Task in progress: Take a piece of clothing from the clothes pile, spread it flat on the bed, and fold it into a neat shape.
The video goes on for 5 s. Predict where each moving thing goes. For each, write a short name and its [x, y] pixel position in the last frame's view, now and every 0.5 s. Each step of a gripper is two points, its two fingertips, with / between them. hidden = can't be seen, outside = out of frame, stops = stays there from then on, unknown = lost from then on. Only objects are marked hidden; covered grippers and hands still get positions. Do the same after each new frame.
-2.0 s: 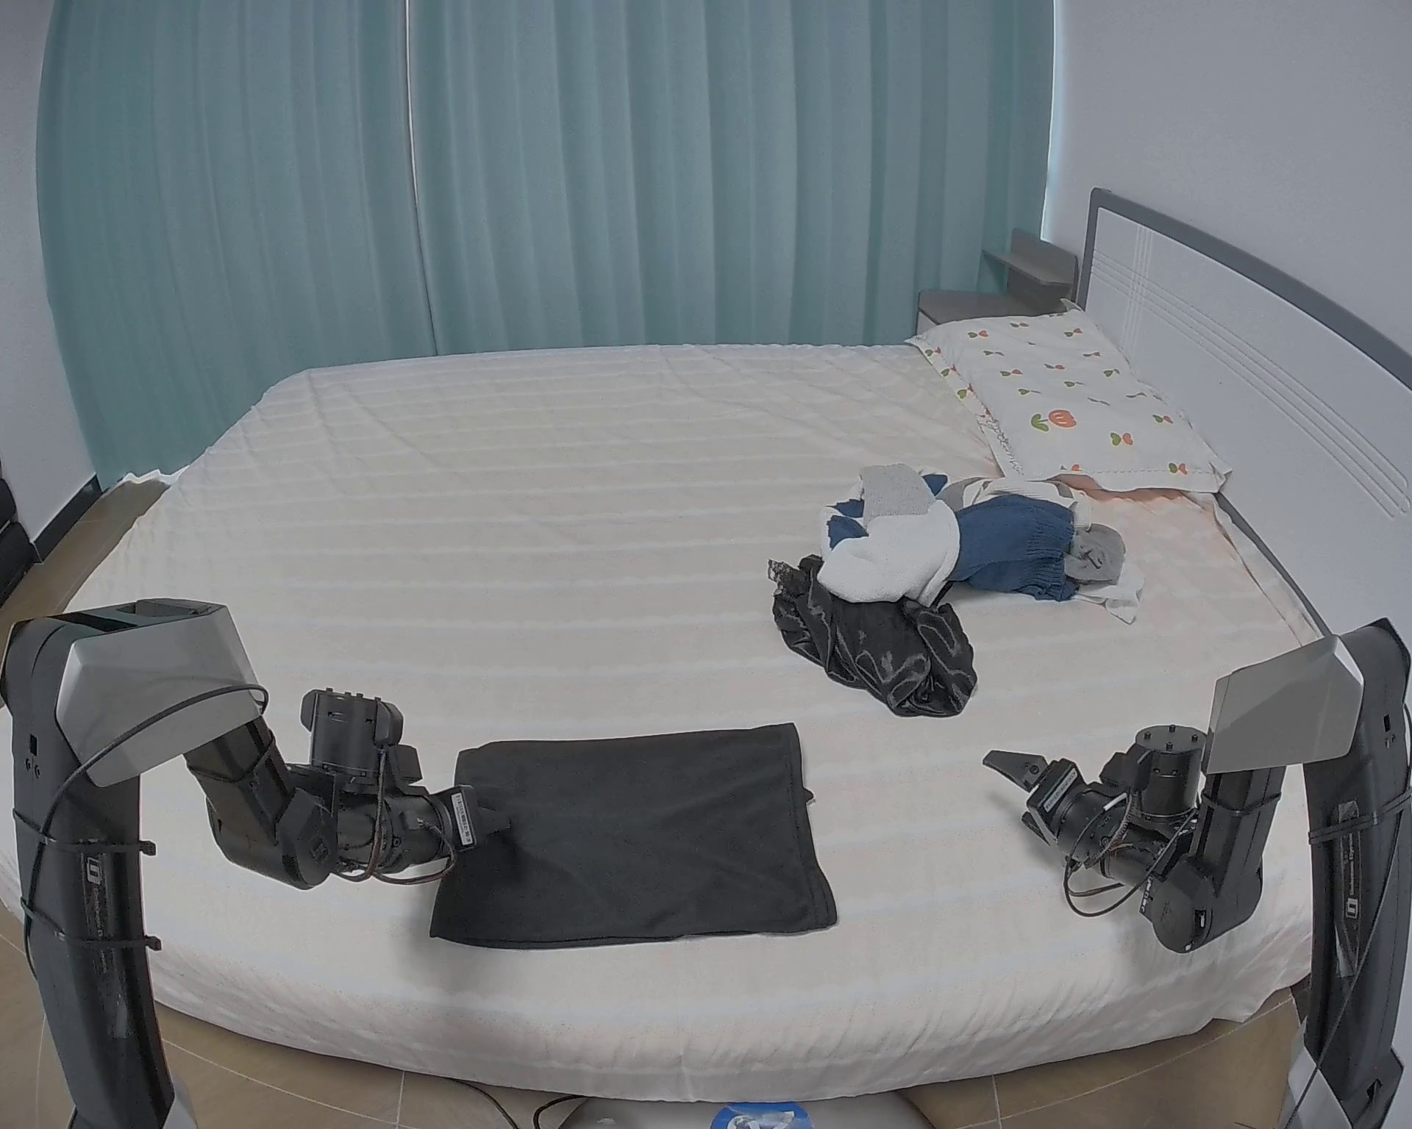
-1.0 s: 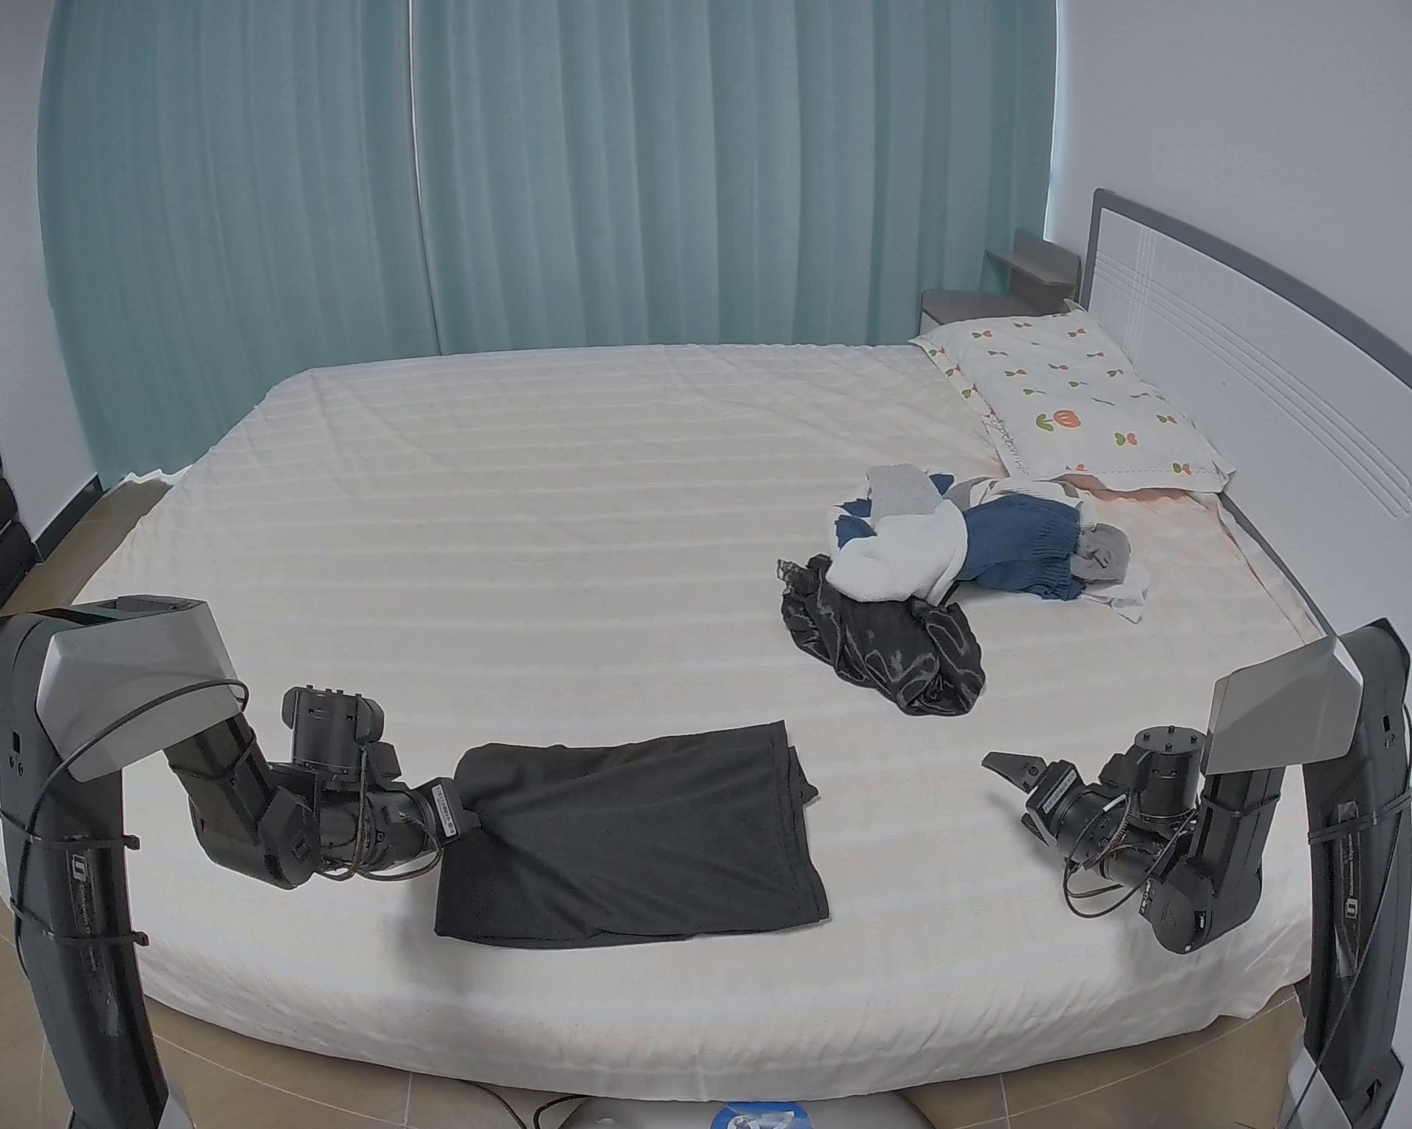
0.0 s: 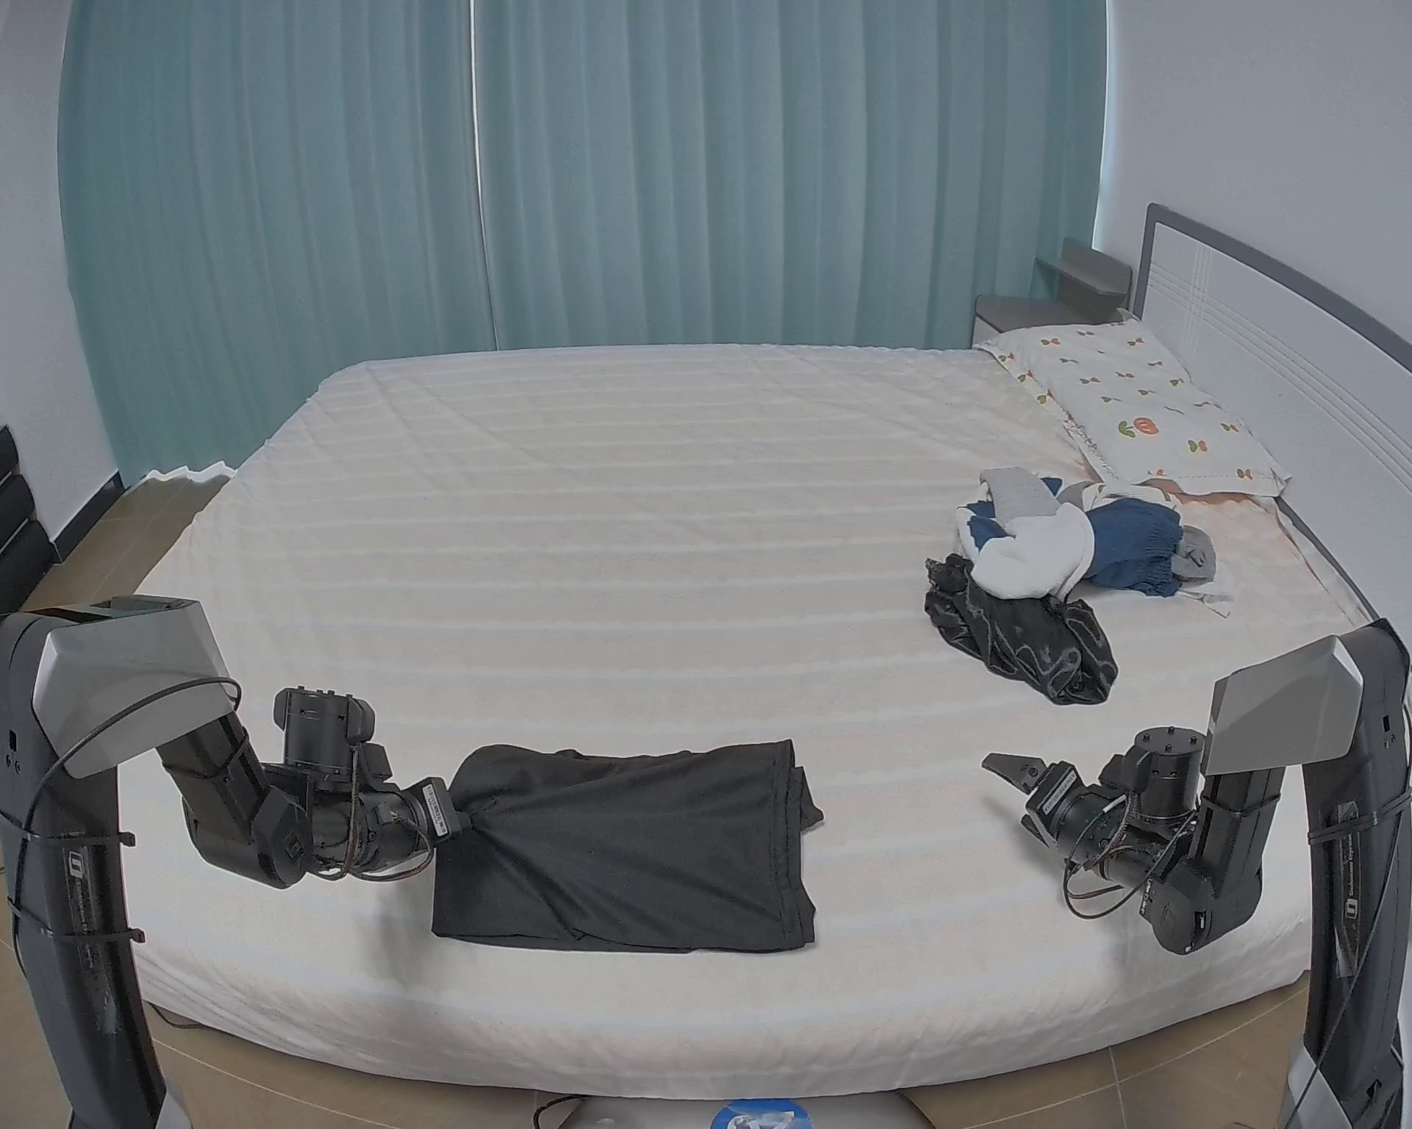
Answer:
robot's left gripper: [460, 822]/[466, 819] [459, 831]/[464, 828] [453, 844]/[472, 836] [432, 788]/[499, 746] [460, 785]/[513, 754] [468, 765]/[472, 763] [464, 759]/[467, 756] [463, 762]/[467, 759] [463, 763]/[467, 760] [464, 764]/[468, 760] [435, 783]/[496, 732]
robot's right gripper: [991, 753]/[1027, 811] [991, 753]/[1027, 810] [990, 754]/[1027, 811] [989, 754]/[1026, 811] [986, 760]/[1025, 813] [982, 762]/[1023, 815] [871, 805]/[929, 841] [739, 894]/[818, 900] [787, 909]/[797, 909] [802, 925]/[809, 925] [774, 838]/[857, 845]

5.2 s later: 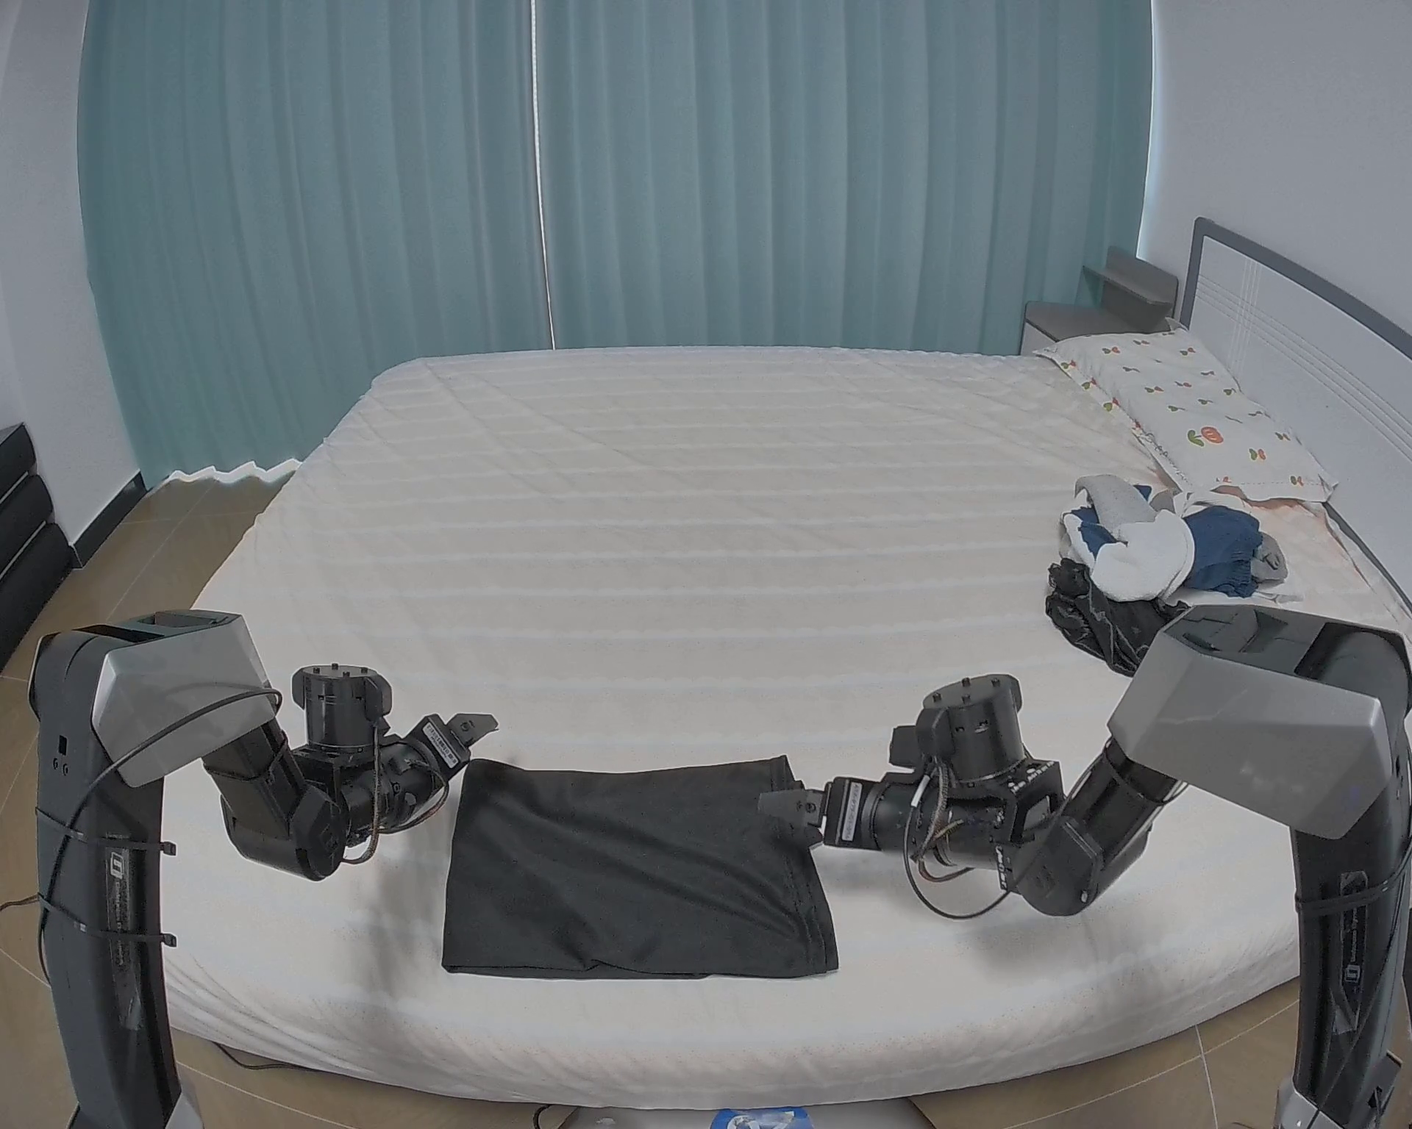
robot's left gripper: [435, 777]/[493, 722] [436, 772]/[491, 716] [435, 773]/[491, 716] [436, 773]/[491, 717] [436, 773]/[491, 717] [434, 778]/[488, 720] [383, 754]/[442, 698] [246, 689]/[315, 636] [118, 731]/[187, 703] [36, 836]/[123, 883] outside/[108, 948]
robot's right gripper: [767, 794]/[849, 806] [731, 745]/[812, 762] [781, 739]/[785, 741] [807, 730]/[810, 732] [811, 733]/[815, 734] [814, 708]/[889, 738] [961, 701]/[1029, 742] [1126, 690]/[1191, 725] [1269, 772]/[1333, 766] [1343, 911]/outside [1393, 894]/outside

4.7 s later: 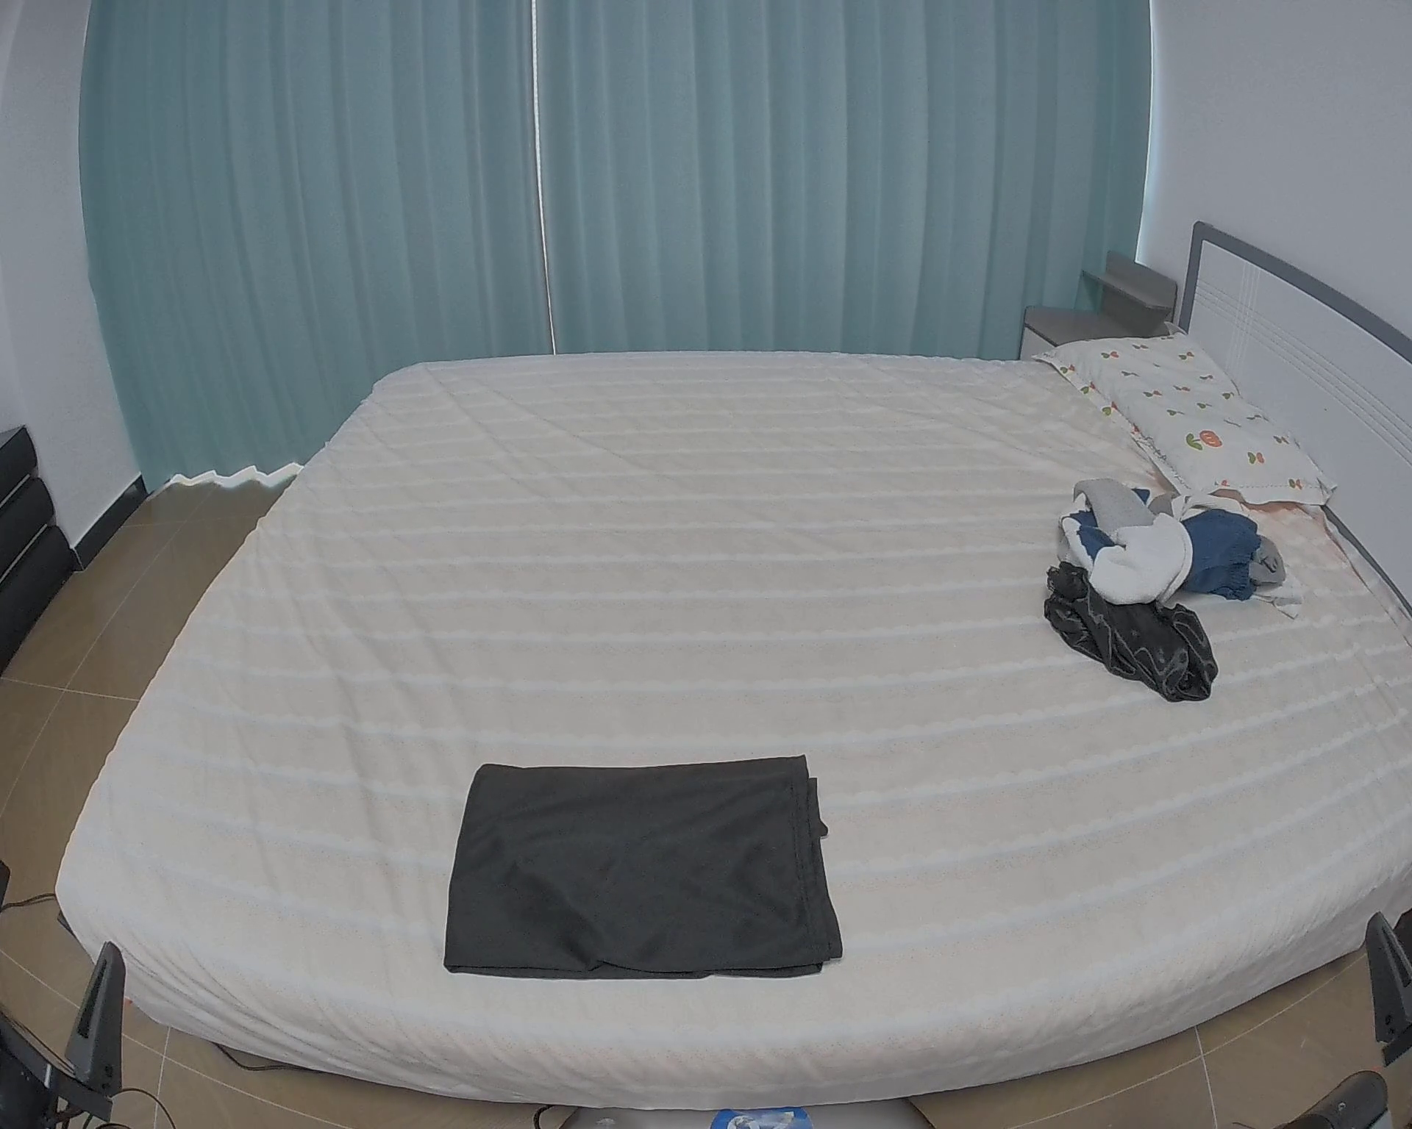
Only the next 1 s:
robot's left gripper: [3, 862]/[110, 943] [29, 902]/[140, 972] [68, 942]/[168, 996]
robot's right gripper: [1381, 909]/outside [1354, 926]/outside [1323, 955]/[1399, 900]

